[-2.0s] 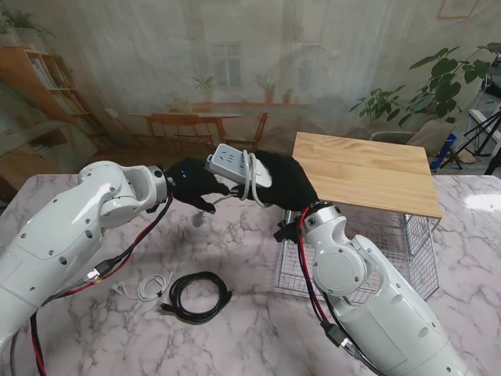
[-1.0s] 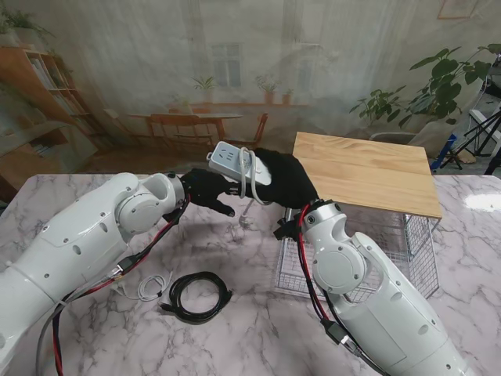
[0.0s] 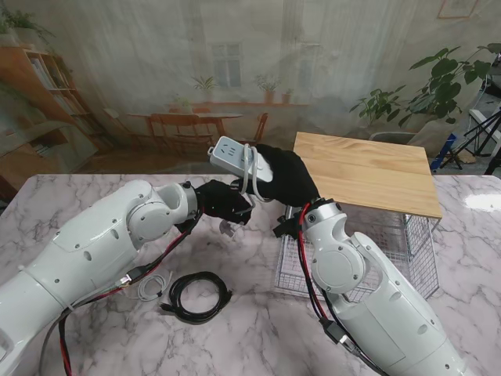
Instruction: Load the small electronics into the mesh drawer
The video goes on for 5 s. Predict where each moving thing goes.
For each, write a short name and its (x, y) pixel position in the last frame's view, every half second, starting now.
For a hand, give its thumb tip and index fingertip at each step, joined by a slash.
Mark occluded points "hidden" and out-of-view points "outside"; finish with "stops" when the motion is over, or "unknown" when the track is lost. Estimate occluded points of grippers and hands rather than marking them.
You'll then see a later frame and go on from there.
white power strip with cord: (241, 163) (246, 162) (249, 163) (251, 167) (248, 174) (251, 170) (250, 168) (249, 173) (246, 181) (239, 188) (227, 199)
left hand: (244, 222)/(251, 208) (232, 233)/(238, 222) (222, 242)/(227, 235) (212, 242)/(218, 234) (204, 230)/(215, 223) (200, 232)/(210, 225) (212, 239)/(223, 232) (223, 241)/(234, 233) (219, 225)/(230, 216) (219, 200)/(230, 191) (214, 177)/(227, 169)
right hand: (256, 146)/(232, 184) (262, 145)/(237, 181) (266, 146)/(242, 180) (267, 150)/(244, 183) (263, 157)/(242, 189) (266, 154)/(244, 185) (265, 152)/(243, 184) (263, 156)/(242, 188) (260, 164)/(241, 197) (253, 172)/(236, 205) (238, 182)/(224, 219)

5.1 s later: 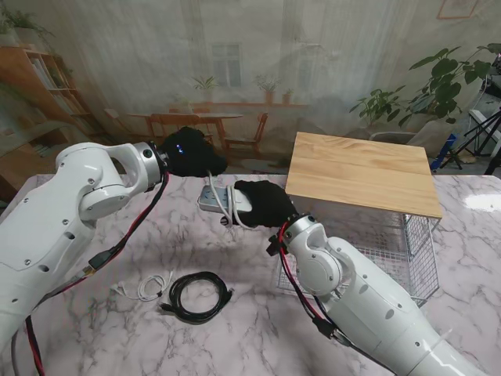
white power strip with cord: (225, 201) (222, 202) (224, 201) (225, 197) (222, 200) (224, 196) (225, 193) (226, 192) (228, 188) (229, 184) (230, 183)
left hand: (213, 173)/(226, 165) (220, 180)/(233, 172) (222, 187)/(233, 182) (218, 186)/(231, 179) (211, 190)/(224, 183) (217, 192)/(228, 181) (216, 197)/(228, 185) (220, 207)/(231, 189) (230, 225)/(237, 191) (227, 221)/(235, 188) (226, 208)/(234, 186)
right hand: (236, 183)/(222, 221) (233, 184)/(218, 223) (235, 181)/(218, 221) (236, 176)/(219, 217) (233, 179)/(216, 219) (235, 175)/(217, 217) (238, 172)/(218, 214) (239, 171)/(219, 212) (241, 168)/(220, 209) (242, 164)/(218, 205) (243, 164)/(220, 204)

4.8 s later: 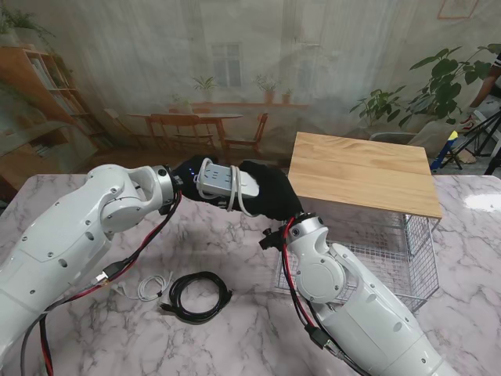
white power strip with cord: (229, 183) (232, 183) (234, 183) (237, 182) (238, 178) (237, 174) (237, 171) (238, 170) (237, 168) (238, 165) (238, 163)
left hand: (224, 205)/(233, 185) (229, 214)/(237, 188) (232, 222)/(242, 192) (231, 226)/(245, 195) (232, 230)/(245, 191) (232, 214)/(240, 181) (235, 210)/(240, 185) (235, 214)/(239, 195) (231, 221)/(237, 201) (232, 233)/(248, 198) (235, 234)/(249, 206)
right hand: (242, 164)/(219, 204) (245, 163)/(222, 204) (249, 163)/(224, 204) (253, 163)/(226, 203) (254, 159)/(227, 198) (254, 156)/(226, 193) (255, 154)/(227, 190) (256, 152)/(228, 188) (256, 150)/(227, 185) (256, 148)/(228, 183) (257, 146)/(228, 181)

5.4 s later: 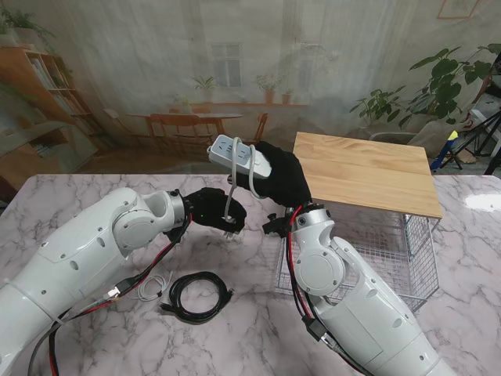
white power strip with cord: (239, 161) (244, 159) (246, 160) (240, 167) (234, 174) (229, 180) (228, 181) (227, 182) (240, 171) (253, 162) (258, 160)
left hand: (238, 231)/(246, 215) (230, 252)/(239, 237) (234, 250)/(242, 235) (229, 219)/(239, 204) (224, 187)/(235, 172) (219, 161)/(231, 146) (212, 161)/(226, 148) (204, 162)/(220, 149) (194, 181)/(207, 168) (194, 218)/(207, 205) (194, 247)/(208, 232)
right hand: (258, 144)/(229, 179) (262, 139)/(233, 174) (264, 139)/(236, 174) (257, 147)/(231, 182) (250, 156)/(226, 191) (244, 163)/(221, 198) (244, 164)/(221, 200) (244, 166)/(221, 202) (259, 155)/(233, 188) (272, 145)/(245, 175) (277, 142)/(250, 170)

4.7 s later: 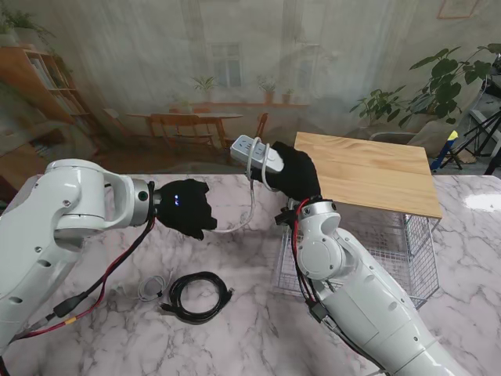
white power strip with cord: (256, 161) (259, 158) (261, 157) (257, 159) (250, 166) (243, 175) (227, 187) (218, 195) (218, 197) (226, 193) (237, 185)
left hand: (202, 238)/(216, 224) (188, 255)/(201, 239) (191, 263)/(204, 248) (207, 268)/(219, 252) (219, 250)/(231, 234) (221, 211)/(231, 194) (217, 180)/(226, 162) (216, 171)/(223, 151) (215, 176)/(223, 157) (217, 192)/(227, 173) (229, 221)/(233, 187)
right hand: (274, 144)/(247, 173) (279, 141)/(252, 168) (280, 139)/(253, 167) (275, 139)/(249, 166) (267, 146)/(242, 175) (258, 159)/(234, 190) (241, 172)/(219, 205) (231, 179)/(210, 214) (231, 180)/(210, 217) (241, 174)/(216, 212) (254, 167)/(227, 204)

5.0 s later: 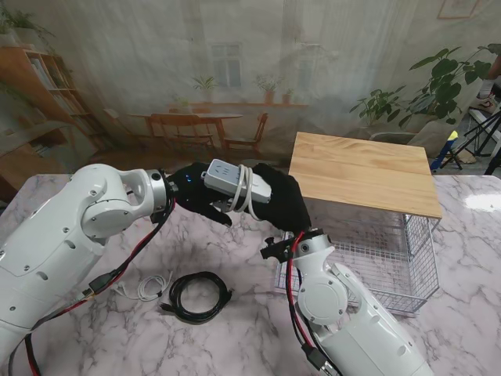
white power strip with cord: (238, 184) (239, 180) (243, 177) (264, 171) (300, 186) (315, 208) (323, 220) (323, 227) (320, 230) stops
left hand: (230, 224)/(234, 188) (228, 220)/(243, 167) (224, 205)/(245, 149) (200, 194)/(205, 162) (202, 216)/(205, 191) (202, 222)/(205, 198) (202, 224)/(205, 201) stops
right hand: (255, 166)/(228, 204) (257, 163)/(228, 199) (262, 160)/(234, 196) (282, 154)/(254, 192) (317, 169)/(290, 205) (332, 192)/(307, 226) (338, 206)/(315, 236) (337, 212)/(316, 241) (331, 215)/(315, 244) stops

